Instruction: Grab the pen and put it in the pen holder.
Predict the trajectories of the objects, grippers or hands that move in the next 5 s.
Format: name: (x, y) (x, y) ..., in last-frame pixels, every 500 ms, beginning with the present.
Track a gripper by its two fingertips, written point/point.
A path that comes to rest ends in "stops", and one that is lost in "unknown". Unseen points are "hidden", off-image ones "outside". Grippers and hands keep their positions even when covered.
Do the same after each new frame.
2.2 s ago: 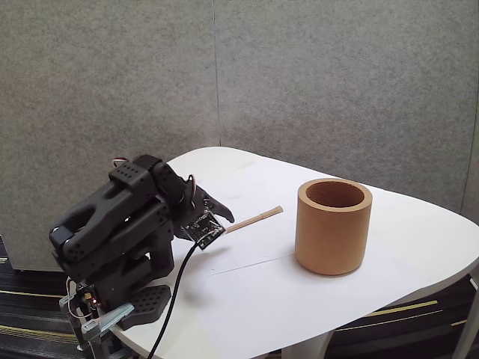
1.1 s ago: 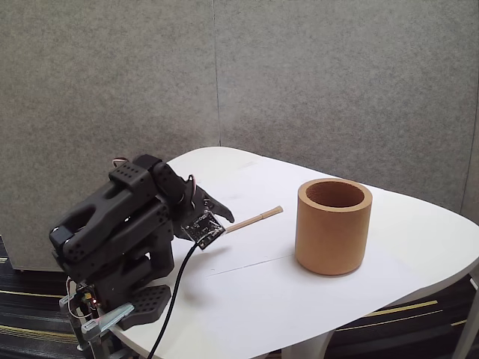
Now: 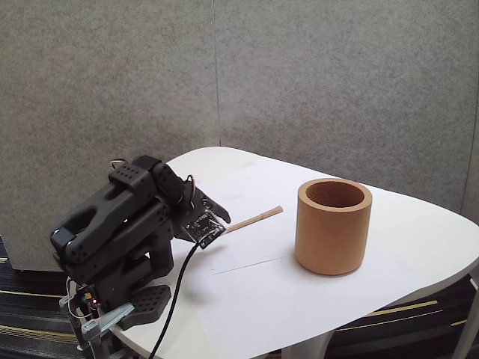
gripper: (202, 255)/(211, 237) (204, 248)/(213, 230) (210, 215)/(219, 196) (237, 188)/(246, 173) (248, 196)/(264, 186) (238, 209)/(257, 203) (237, 230)/(256, 226) (237, 228)/(237, 228) (238, 228)/(238, 228) (238, 228)/(238, 228) (238, 230)/(260, 225)

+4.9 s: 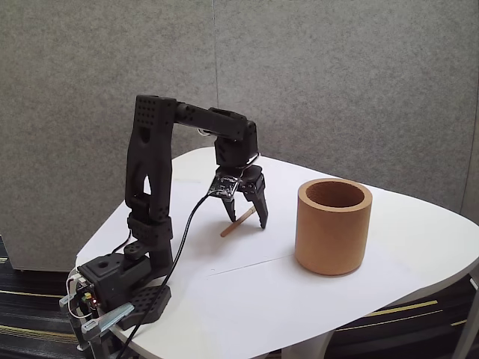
light brown pen: (244, 218) (245, 218) (246, 219) (246, 219) (248, 213) (261, 176) (275, 127) (272, 106) (310, 85) (332, 79) (333, 132)
gripper: (237, 230)/(258, 225) (237, 230)/(258, 225) (238, 232)/(259, 226) (240, 231)/(240, 231) (240, 231)/(240, 231) (267, 189)/(267, 189) (278, 123)/(278, 123) (275, 109)/(275, 109) (318, 79)/(318, 79) (334, 62)/(334, 62) (338, 134)/(338, 134)

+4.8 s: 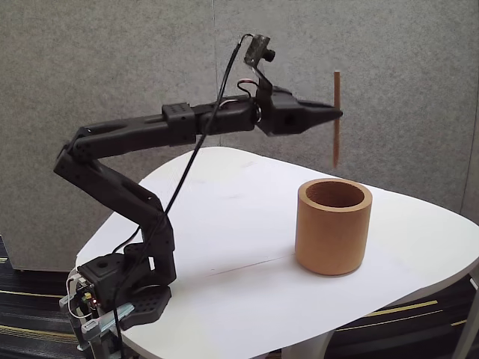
light brown pen: (337, 120) (328, 152) (319, 184) (312, 209) (320, 206) stops
gripper: (339, 109)/(339, 109) (330, 180)/(330, 180) (321, 204)/(321, 204) (330, 187)/(319, 174) (342, 77)/(327, 70) (285, 50)/(266, 45) (249, 114)/(240, 94) (217, 219)/(224, 196) (203, 256)/(214, 236) stops

